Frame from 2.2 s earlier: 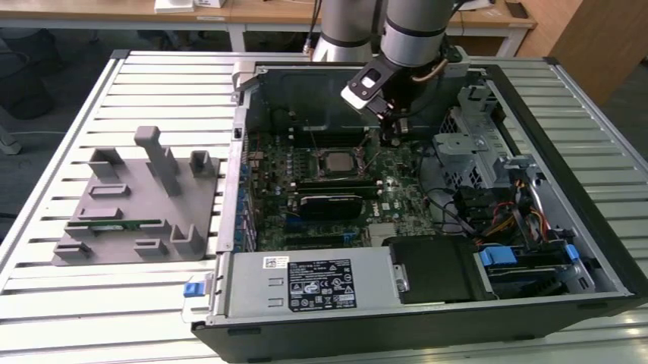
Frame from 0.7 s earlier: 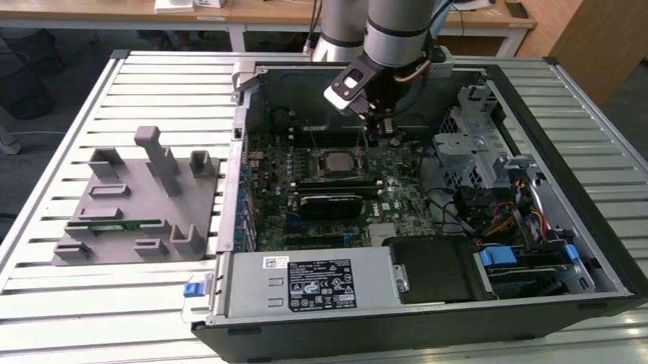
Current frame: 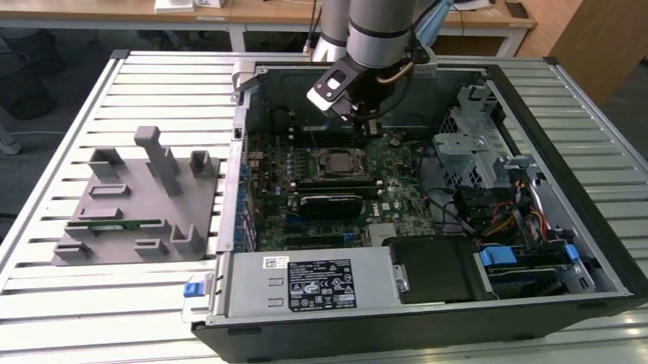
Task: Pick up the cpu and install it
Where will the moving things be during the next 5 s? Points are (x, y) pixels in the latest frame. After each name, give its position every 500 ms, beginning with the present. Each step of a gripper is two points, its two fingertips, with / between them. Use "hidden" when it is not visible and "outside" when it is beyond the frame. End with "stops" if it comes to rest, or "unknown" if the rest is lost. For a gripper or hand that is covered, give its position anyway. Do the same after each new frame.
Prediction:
gripper: (358, 150)/(358, 149) (348, 151)/(348, 151) (341, 153)/(341, 152) (335, 155)/(335, 154) (331, 158)/(331, 158) (328, 160)/(328, 160) (327, 163)/(327, 162) (327, 165)/(326, 164) (328, 165)/(328, 165) stops

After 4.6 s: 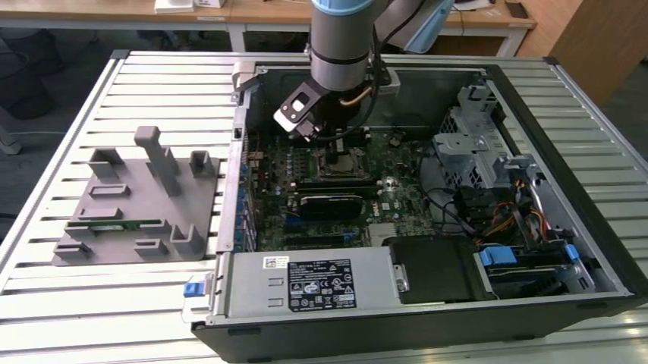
gripper: (331, 164)/(331, 164) (331, 161)/(331, 161) (335, 161)/(335, 161) (340, 161)/(340, 160) stops

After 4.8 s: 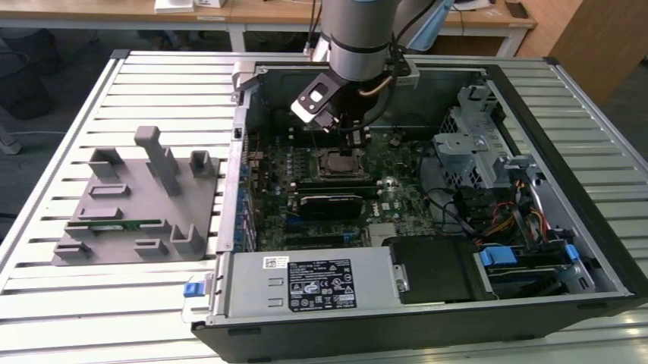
gripper: (344, 158)/(344, 158) (344, 158)/(344, 157) (344, 156)/(344, 156) (345, 153)/(345, 153) (345, 150)/(345, 150) (346, 146)/(346, 145) (347, 141)/(347, 140) stops

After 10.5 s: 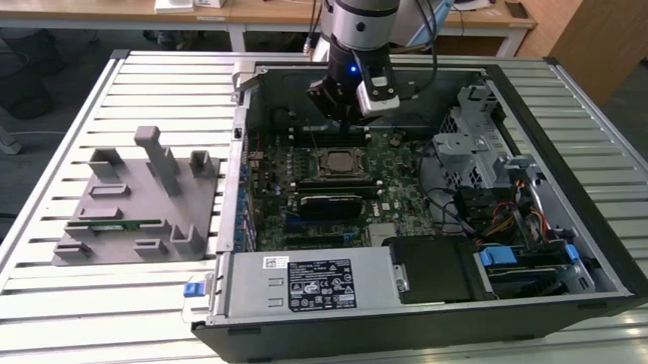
gripper: (342, 141)/(342, 141) (342, 141)/(342, 141) (342, 142)/(342, 142) (342, 142)/(341, 142) (339, 142)/(338, 142) (335, 142)/(335, 142) (332, 141)/(332, 141) (321, 141)/(320, 141) (317, 141)/(316, 141) (310, 141)/(310, 141) (307, 141)/(306, 141)

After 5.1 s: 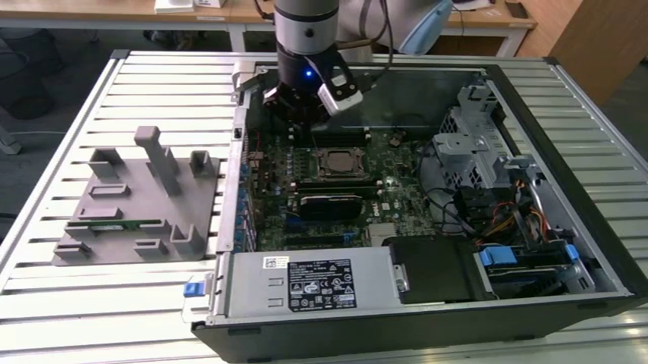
thin metal socket lever: (314, 142) (314, 142) (314, 142) (314, 142) (315, 141) (317, 140) (321, 139) (331, 140) stops
gripper: (306, 140)/(306, 140) (304, 138)/(303, 138) (302, 134)/(302, 134) (302, 133)/(302, 133) (303, 132)/(303, 132) (305, 132)/(305, 132) (314, 132)/(314, 132) (321, 131)/(321, 131) stops

